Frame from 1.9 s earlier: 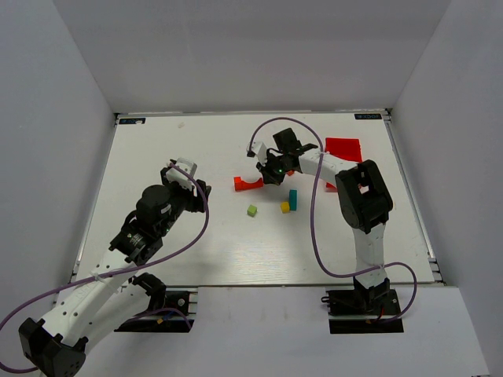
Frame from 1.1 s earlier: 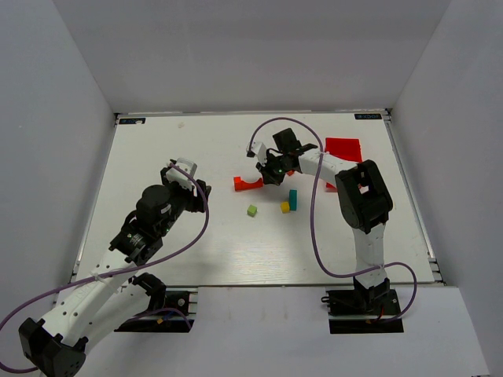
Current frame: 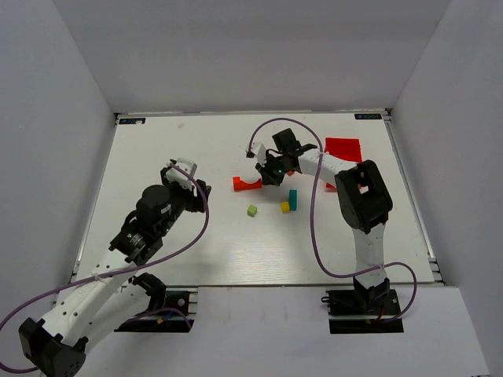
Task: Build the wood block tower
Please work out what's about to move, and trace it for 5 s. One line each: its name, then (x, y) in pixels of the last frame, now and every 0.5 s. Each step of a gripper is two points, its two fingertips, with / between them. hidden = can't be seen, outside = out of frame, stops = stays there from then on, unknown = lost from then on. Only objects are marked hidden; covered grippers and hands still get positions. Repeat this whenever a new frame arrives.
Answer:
green rectangular block: hidden hidden hidden hidden (272, 180) (272, 180) hidden (271, 179) (271, 175) (265, 176) (258, 181)
robot's right gripper: (263, 183)/(263, 183) (263, 183)/(263, 183) (262, 184)/(262, 184) (263, 184)/(263, 184) (273, 175)/(281, 154) (276, 182)/(278, 165) (274, 187)/(277, 169) (274, 180)/(274, 175) (274, 177)/(275, 172) (266, 180)/(265, 175) (259, 182)/(259, 177)

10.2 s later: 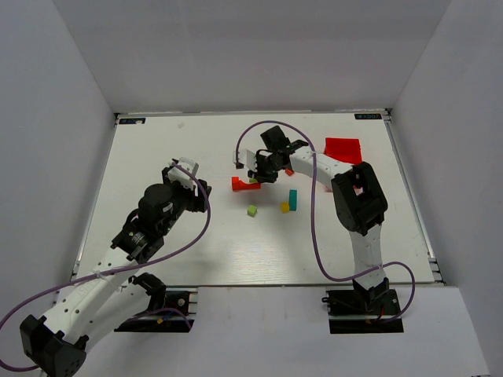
green rectangular block: (255, 181) (255, 181) (255, 181) (250, 178) (245, 175) stops
robot's right gripper: (259, 181)/(259, 176) (259, 181)/(259, 176) (259, 182)/(259, 175) (259, 183)/(259, 175) (259, 184)/(259, 175) (258, 182)/(258, 174) (253, 143)/(257, 139) (248, 157)/(252, 154) (241, 166)/(245, 164) (241, 170)/(249, 166) (239, 171)/(251, 166)

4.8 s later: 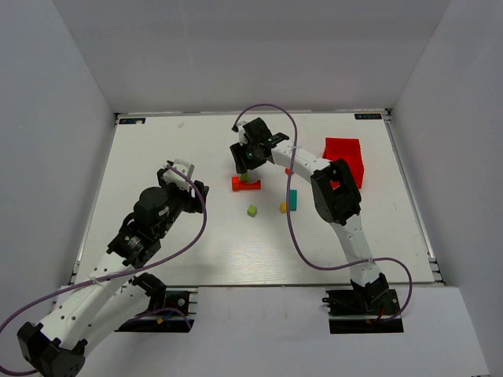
green rectangular block: (244, 175) (244, 175) (245, 175) (245, 174) hidden hidden (238, 164) (237, 168) (235, 174) stops
robot's right gripper: (238, 171)/(249, 166) (241, 171)/(252, 167) (239, 175)/(250, 171) (245, 173)/(247, 173) (251, 167)/(253, 165) (250, 157)/(251, 154) (236, 165)/(236, 162) (231, 176)/(231, 174) stops

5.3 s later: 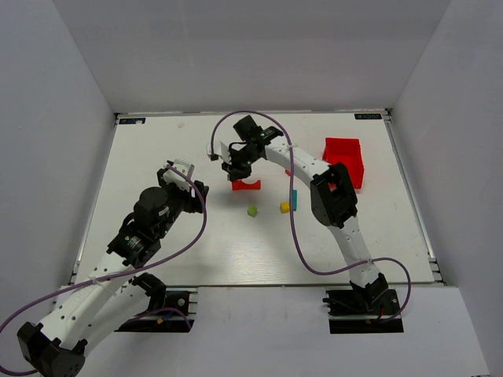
robot's left gripper: (186, 178)/(207, 186) (186, 178)/(207, 186) (186, 178)/(207, 186) (186, 178)/(207, 186) (186, 178)/(207, 186) (186, 178)/(207, 186) (186, 178)/(207, 186) (210, 190)/(210, 190) (197, 185)/(212, 192) stops
robot's right gripper: (230, 180)/(230, 177) (230, 180)/(230, 177) (230, 180)/(230, 178) (231, 181)/(231, 179) (231, 183)/(231, 177) (232, 190)/(230, 170) (244, 180)/(244, 155) (272, 195)/(275, 189) (256, 211)/(262, 198) (251, 217)/(257, 203) (252, 212)/(254, 207)

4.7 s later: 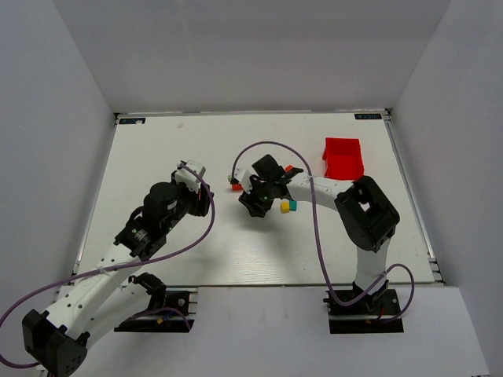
robot's right gripper: (251, 215)/(255, 205) (259, 198)/(262, 192) (273, 186)/(274, 180) (268, 180)/(268, 174) (268, 184)/(268, 178) (268, 188)/(267, 183) stops

